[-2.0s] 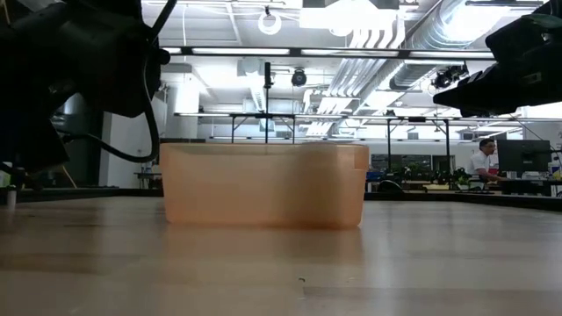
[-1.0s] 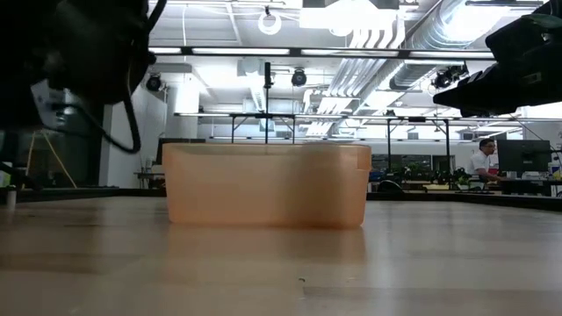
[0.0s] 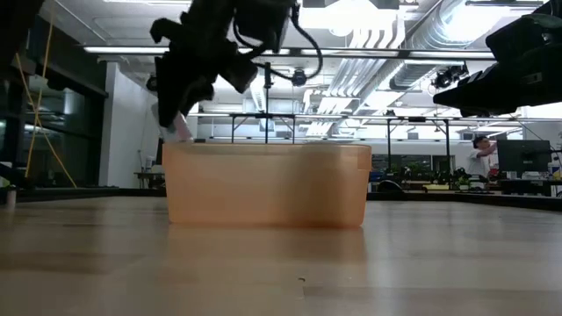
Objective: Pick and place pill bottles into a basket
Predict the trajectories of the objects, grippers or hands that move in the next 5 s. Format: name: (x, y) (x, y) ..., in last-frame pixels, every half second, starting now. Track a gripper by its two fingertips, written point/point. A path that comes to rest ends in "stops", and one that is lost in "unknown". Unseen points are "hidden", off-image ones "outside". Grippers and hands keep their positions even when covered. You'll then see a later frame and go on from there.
white pill bottle with pink label: (172, 124) (223, 121) hidden hidden hidden hidden hidden hidden hidden hidden hidden
robot's left gripper: (171, 132)/(165, 128) (219, 124)/(212, 119) (233, 167)/(225, 166) (230, 184)/(220, 185) (230, 184)/(215, 184) (220, 151)/(209, 143) (206, 74)/(200, 69) (152, 81)/(135, 71) outside outside outside
robot's right gripper: (436, 101)/(435, 101) (435, 105)/(435, 105) (435, 106)/(435, 106) (435, 107)/(435, 107) (435, 107)/(435, 107) (435, 107)/(435, 107) (435, 107)/(435, 107) (427, 104)/(427, 104) (425, 93)/(425, 93) stops

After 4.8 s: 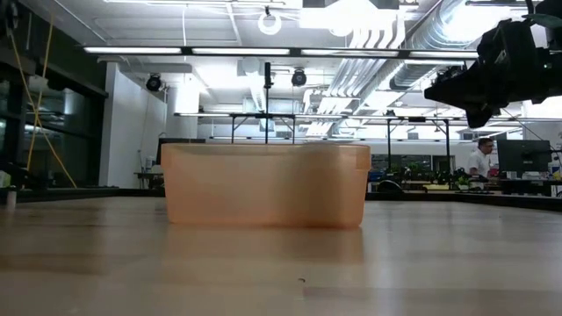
white pill bottle with reddish end: hidden hidden hidden hidden hidden hidden hidden (19, 4) (123, 28) (202, 103) (219, 159)
robot's left gripper: outside outside outside outside outside outside outside outside (149, 27)/(102, 20) (229, 80)/(199, 77) (236, 143)/(206, 142)
robot's right gripper: (425, 94)/(425, 95) (425, 98)/(425, 98) (426, 103)/(426, 103) (426, 105)/(426, 105) (427, 106)/(427, 106) (427, 109)/(427, 109) (427, 109)/(427, 110) (427, 109)/(427, 109) (426, 110)/(426, 110) (423, 82)/(423, 82) (423, 82)/(423, 83)

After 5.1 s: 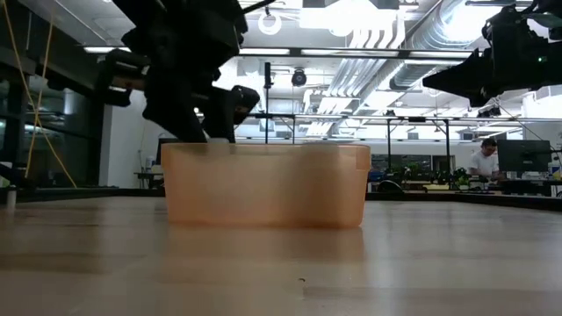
white pill bottle: hidden hidden hidden hidden hidden hidden hidden hidden hidden (61, 125) (154, 138)
robot's left gripper: (237, 152)/(208, 151) (249, 155)/(210, 153) (181, 129)/(148, 105) outside outside outside outside outside outside (155, 110)/(146, 98) (255, 110)/(250, 103)

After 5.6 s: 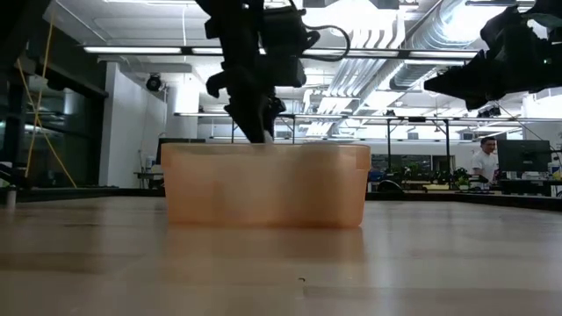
robot's left gripper: (270, 152)/(262, 151) (272, 164)/(265, 163) (279, 170)/(270, 168) (282, 102)/(271, 87) (239, 109)/(239, 104) (186, 135)/(189, 128) (177, 145)/(180, 135) (189, 90)/(187, 85) (152, 71)/(149, 67) (141, 69)/(138, 66) (137, 69)/(135, 67)
robot's right gripper: (425, 85)/(424, 85) (425, 92)/(424, 93) (425, 96)/(425, 96) (425, 97)/(425, 97) (425, 100)/(425, 100) (425, 96)/(425, 96) (424, 89)/(424, 89) (429, 83)/(429, 83) (434, 80)/(434, 80) (435, 62)/(435, 63) (452, 40)/(451, 40)

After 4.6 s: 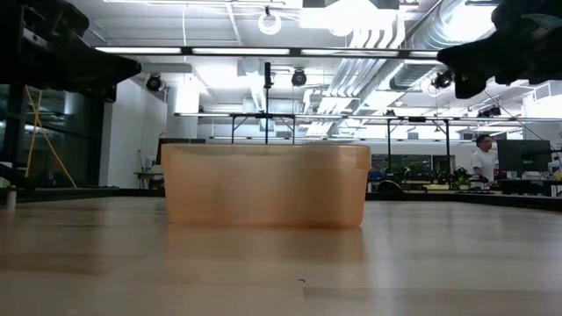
robot's right gripper: (438, 55)/(438, 55) (448, 51)/(448, 51) (449, 67)/(448, 68) (450, 74)/(449, 74) stops

